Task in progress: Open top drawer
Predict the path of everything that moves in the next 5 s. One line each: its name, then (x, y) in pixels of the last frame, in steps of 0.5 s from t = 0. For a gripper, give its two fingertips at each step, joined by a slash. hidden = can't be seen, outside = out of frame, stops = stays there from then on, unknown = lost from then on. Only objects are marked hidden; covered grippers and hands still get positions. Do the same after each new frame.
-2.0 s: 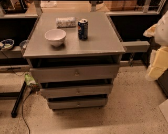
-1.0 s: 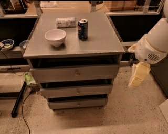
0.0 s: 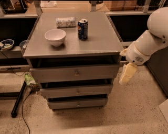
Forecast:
robot gripper with yellow fingers: (120, 54)/(121, 83) (121, 57)/(121, 88) (120, 57)/(120, 88) (110, 60)/(111, 89) (103, 62)/(105, 89) (99, 62)/(102, 89) (98, 62)/(101, 90) (100, 63)/(102, 90) (102, 63)/(102, 90) (100, 65)/(100, 90) (98, 67)/(98, 90)

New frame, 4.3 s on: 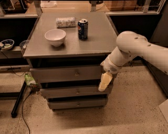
robot gripper with yellow fingers: (101, 65)/(101, 90) (99, 66)/(99, 90) (99, 66)/(99, 89) (101, 64)/(99, 88) (100, 63)/(98, 86) (99, 63)/(96, 84) (98, 64)/(95, 85) (98, 65)/(95, 86) (98, 66)/(96, 87) (98, 66)/(99, 89) (97, 69)/(103, 94)

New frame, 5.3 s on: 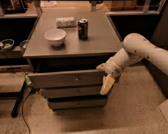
robot gripper with yellow fingers: (97, 69)/(103, 94) (97, 66)/(100, 91) (97, 65)/(100, 90) (97, 64)/(100, 89) (95, 66)/(98, 89) (94, 67)/(97, 89) (93, 67)/(96, 89) (93, 67)/(97, 89) (93, 68)/(98, 90) (93, 68)/(99, 91) (92, 69)/(100, 91)

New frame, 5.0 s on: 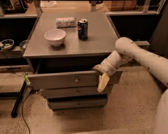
gray top drawer: (75, 74) (76, 76) (76, 78) stops
robot gripper with yellow fingers: (92, 69)/(100, 91) (93, 73)/(104, 96) (94, 78)/(111, 103) (95, 76)/(109, 102) (97, 71)/(107, 98) (95, 72)/(106, 97) (93, 74)/(104, 97) (93, 75)/(104, 97) (95, 77)/(107, 100) (95, 78)/(107, 100) (95, 79)/(109, 101)

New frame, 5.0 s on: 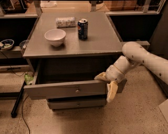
robot gripper with yellow fingers: (95, 79)/(109, 101) (95, 80)/(112, 105) (95, 83)/(115, 108) (95, 82)/(115, 109) (96, 79)/(112, 107) (96, 79)/(111, 106) (95, 80)/(109, 105) (94, 81)/(109, 106) (94, 82)/(108, 107) stops

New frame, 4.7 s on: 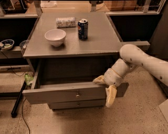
gray top drawer: (76, 81) (76, 81) (76, 82) (76, 83) (76, 84) (76, 84) (76, 85) (76, 86) stops
robot gripper with yellow fingers: (93, 82)/(108, 106) (93, 83)/(109, 107) (93, 84)/(111, 109) (95, 86)/(117, 113) (97, 89)/(122, 116) (98, 90)/(123, 117) (100, 91)/(126, 119) (106, 94)/(135, 125) (110, 94)/(138, 126) (111, 90)/(133, 122) (108, 90)/(128, 120)

